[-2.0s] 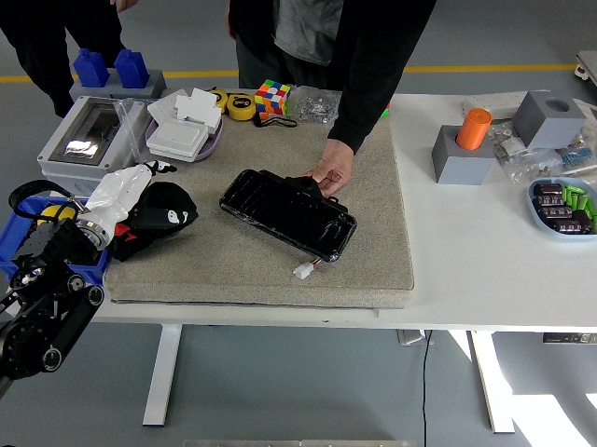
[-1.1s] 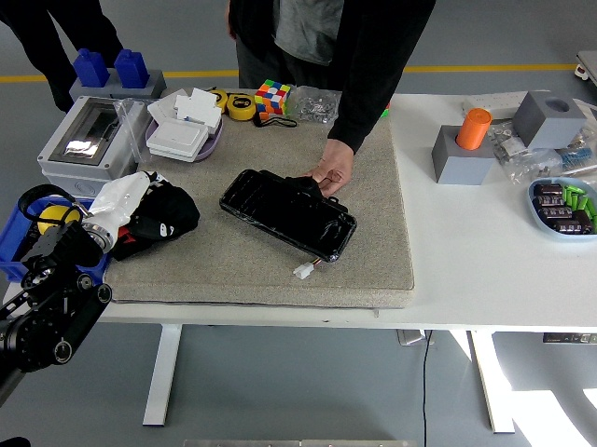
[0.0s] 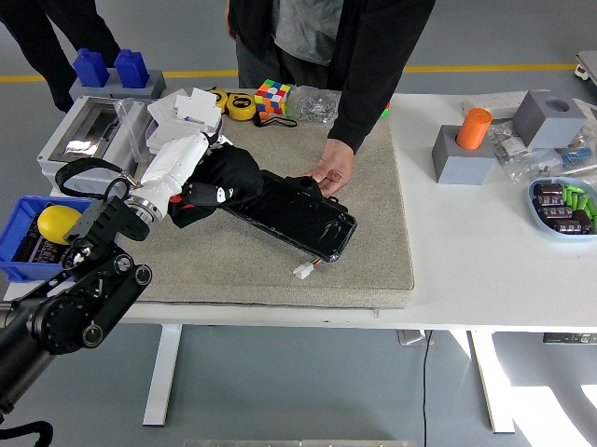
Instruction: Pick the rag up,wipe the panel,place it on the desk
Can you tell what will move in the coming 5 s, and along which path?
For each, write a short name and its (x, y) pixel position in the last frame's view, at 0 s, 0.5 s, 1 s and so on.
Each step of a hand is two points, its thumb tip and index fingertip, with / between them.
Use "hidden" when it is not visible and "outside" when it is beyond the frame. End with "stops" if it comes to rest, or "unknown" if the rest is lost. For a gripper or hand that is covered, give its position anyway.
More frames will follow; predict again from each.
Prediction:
black rag with red patch: (216, 183) (240, 183) (244, 189) (277, 207) (313, 240) (317, 238) (289, 214) (249, 190) (217, 178) (241, 190) (285, 216)
left white robot hand: (235, 193)/(235, 149) (258, 192)/(258, 149) (262, 200)/(264, 156) (293, 224)/(304, 182) (328, 261)/(345, 218) (334, 258)/(351, 215) (307, 232)/(319, 189) (268, 202)/(273, 160) (236, 187)/(236, 145) (259, 202)/(263, 159) (300, 232)/(312, 190)

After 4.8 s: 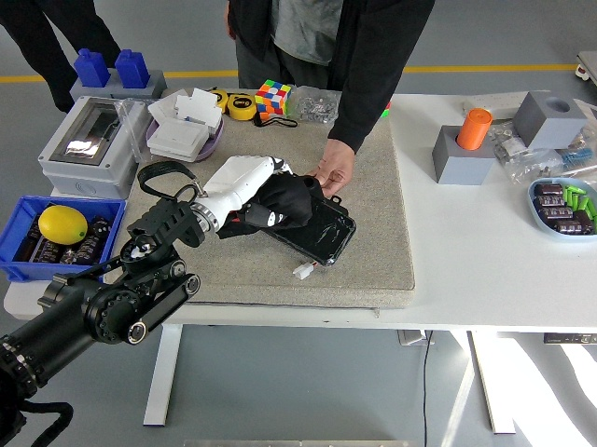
black rag with red patch: (271, 203) (307, 236) (300, 225) (277, 208) (234, 183) (215, 177) (240, 191) (292, 228) (323, 242) (308, 237) (274, 203)
left white robot hand: (285, 218)/(294, 176) (323, 254)/(340, 211) (316, 243)/(331, 200) (295, 223)/(305, 180) (253, 194)/(255, 151) (233, 186)/(232, 143) (258, 204)/(261, 160) (309, 246)/(322, 202) (338, 262)/(356, 220) (324, 254)/(340, 211) (290, 217)/(299, 174)

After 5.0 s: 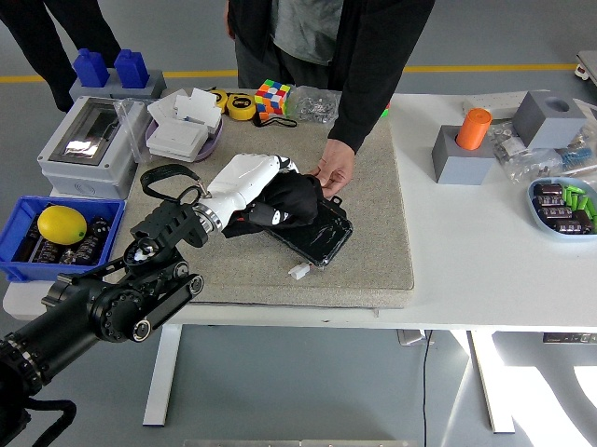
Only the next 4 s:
black rag with red patch: (274, 203) (232, 183) (167, 171) (142, 191) (148, 212) (149, 219) stops
left white robot hand: (290, 217)/(299, 174) (250, 192)/(252, 150) (186, 172)/(173, 131) (162, 189)/(141, 149) (177, 201)/(143, 156) (189, 178)/(139, 134) (122, 150)/(88, 129) (95, 139)/(69, 129) (96, 144)/(73, 134)

